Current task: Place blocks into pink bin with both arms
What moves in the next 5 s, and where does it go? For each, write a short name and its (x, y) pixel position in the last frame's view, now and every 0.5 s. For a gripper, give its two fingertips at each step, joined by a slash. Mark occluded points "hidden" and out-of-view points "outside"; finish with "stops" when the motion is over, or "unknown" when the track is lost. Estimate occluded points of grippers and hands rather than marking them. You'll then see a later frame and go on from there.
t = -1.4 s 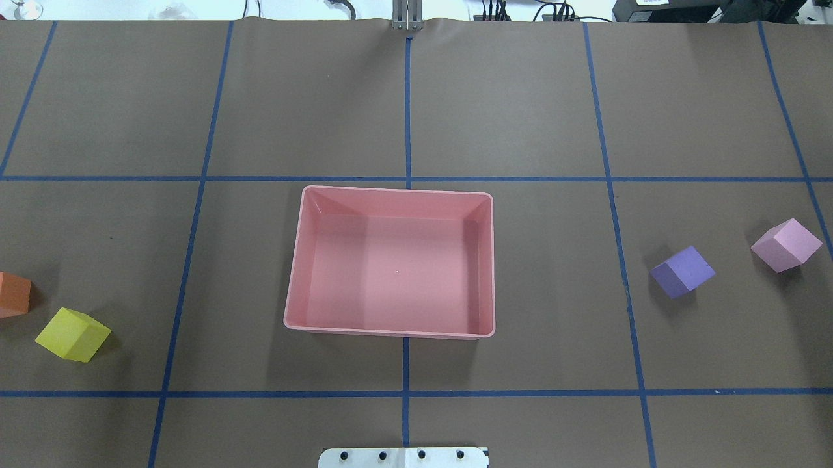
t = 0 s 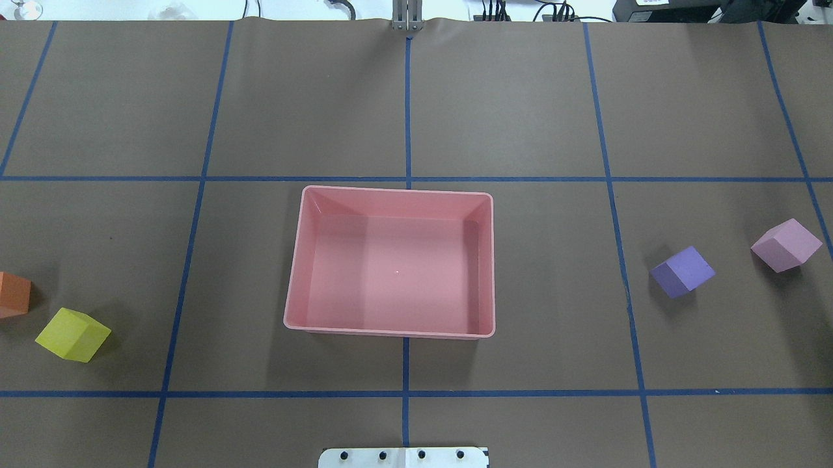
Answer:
orange block: (9, 294) (9, 294) (9, 294) (9, 294) (9, 294) (9, 294) (10, 294) (14, 294) (34, 264) (109, 181) (257, 210)
robot's left gripper: outside outside outside outside outside/(1, 275) outside/(5, 290) outside/(14, 298) outside/(19, 303) (5, 273)/(38, 275) (90, 193)/(126, 194) (235, 202)/(273, 201)

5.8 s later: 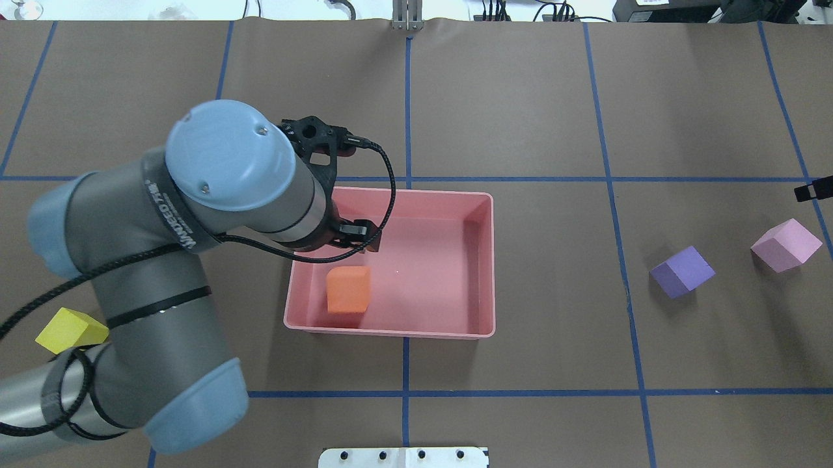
orange block: (348, 290) (341, 298) (337, 304) stops
purple block: (682, 272) (682, 272) (682, 272) (682, 272) (678, 269) (668, 263) (620, 225) (535, 208) (458, 233) (431, 243) (426, 239)
robot's left gripper: (299, 234)/(357, 244) (160, 159)/(216, 184) (124, 147)/(180, 174) (124, 147)/(180, 174) (124, 149)/(181, 175) (113, 141)/(169, 167) (0, 123)/(53, 155) outside/(9, 199) outside/(3, 217) outside/(22, 244) (25, 263)/(65, 286)
robot's right gripper: (796, 196)/outside (741, 233)/(780, 214) (681, 263)/(721, 245) (664, 283)/(704, 263) (661, 285)/(699, 266) (649, 271)/(674, 259) (600, 229)/(632, 224) (513, 203)/(552, 207) (440, 220)/(480, 228) (427, 215)/(486, 227) (476, 177)/(536, 184)

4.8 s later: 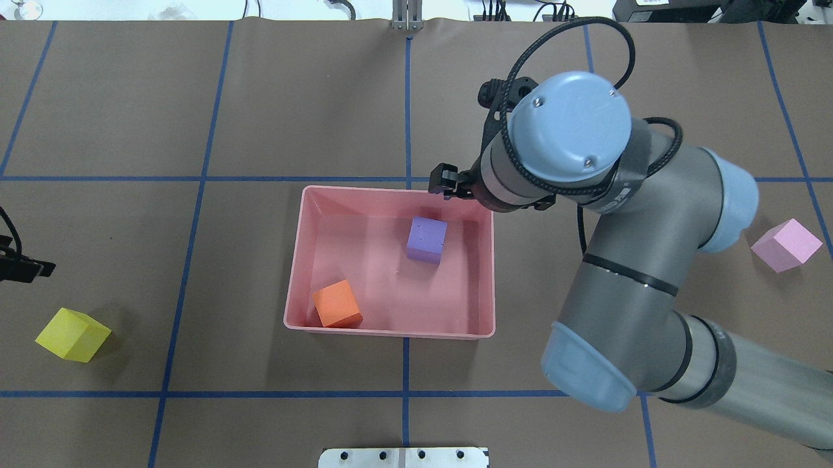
yellow block: (73, 335) (73, 335) (73, 335) (73, 335) (74, 336) (88, 340) (127, 323) (204, 268) (301, 224) (384, 260) (385, 256)
robot's left gripper: (9, 243)/(49, 268) (21, 281)/(62, 305) (28, 305)/(68, 330) (44, 322)/(85, 346) (53, 333)/(92, 357) (71, 338)/(104, 357) (92, 332)/(118, 347) (187, 272)/(219, 283) (288, 224)/(326, 232) (253, 173)/(311, 190) (197, 163)/(253, 187)
robot's right gripper: (449, 195)/(508, 204) (512, 160)/(572, 164) (563, 143)/(623, 142) (607, 139)/(665, 134) (624, 140)/(682, 132) (658, 138)/(715, 127) (736, 133)/(790, 118) (819, 147)/outside outside outside outside

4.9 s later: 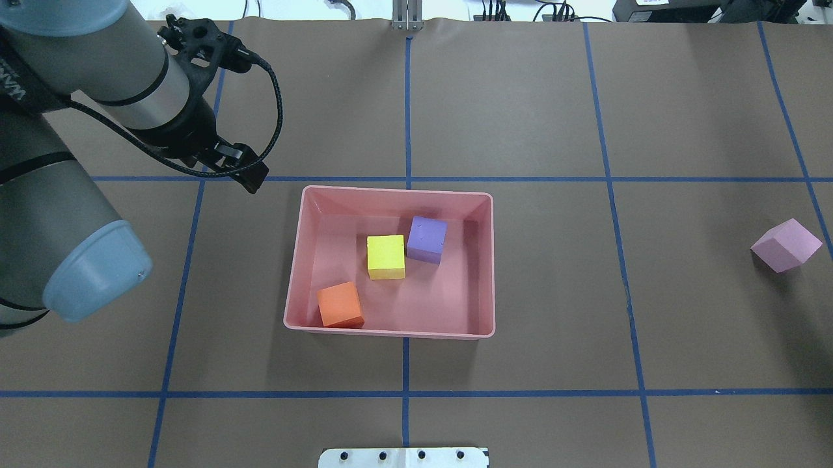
pink block: (786, 246) (786, 246) (786, 246) (786, 246) (769, 229) (727, 189) (639, 179) (529, 205) (467, 252) (441, 271) (435, 274)
robot's left gripper: (200, 163)/(256, 187) (194, 164)/(251, 188) (195, 165)/(251, 189) (194, 165)/(250, 189) (192, 166)/(248, 190) (159, 157)/(213, 183) (77, 130)/(128, 162) (20, 121)/(64, 153) (5, 118)/(48, 149) (3, 119)/(46, 150) outside/(10, 154)
robot's right gripper: outside (786, 230)/(822, 207) (776, 246)/(809, 224) (772, 259)/(804, 236) (759, 246)/(782, 232) (707, 195)/(733, 190) (609, 160)/(640, 165) (500, 184)/(536, 193) (446, 249)/(483, 258) (435, 263)/(493, 274) (493, 193)/(553, 198)

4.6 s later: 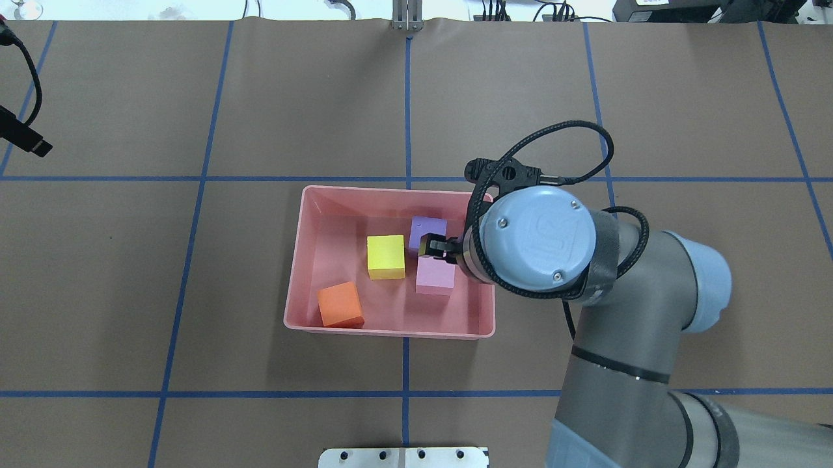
robot's left gripper: outside/(43, 151) outside outside outside outside outside outside stops
robot's right gripper: (442, 253)/(501, 262) (527, 170)/(587, 172) (695, 110)/(751, 97) outside outside outside outside outside outside outside outside

